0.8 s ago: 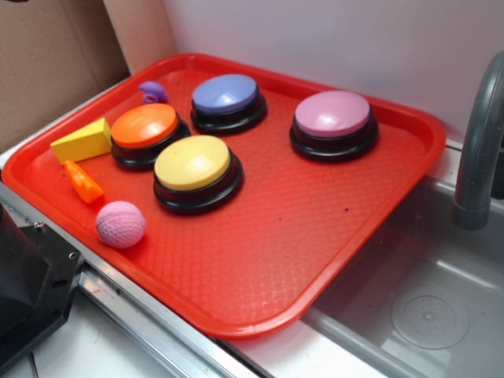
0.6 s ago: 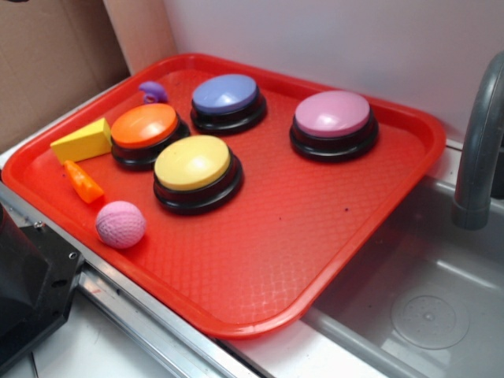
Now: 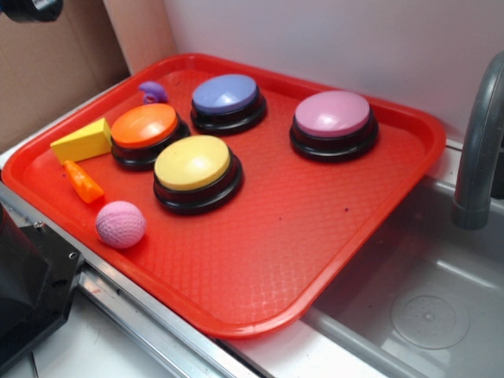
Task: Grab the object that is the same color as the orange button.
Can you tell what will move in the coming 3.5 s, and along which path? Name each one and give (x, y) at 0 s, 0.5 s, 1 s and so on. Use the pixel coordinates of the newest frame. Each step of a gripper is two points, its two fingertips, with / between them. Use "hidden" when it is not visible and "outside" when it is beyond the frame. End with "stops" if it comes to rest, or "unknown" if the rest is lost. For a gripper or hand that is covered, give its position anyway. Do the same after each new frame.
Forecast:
black robot gripper: (0, 30)/(33, 18) (13, 83)/(66, 72) (25, 136)/(82, 124) (42, 159)/(96, 147) (56, 183)/(109, 169) (60, 190)/(107, 178) (67, 192)/(98, 184) (69, 183)/(99, 175)

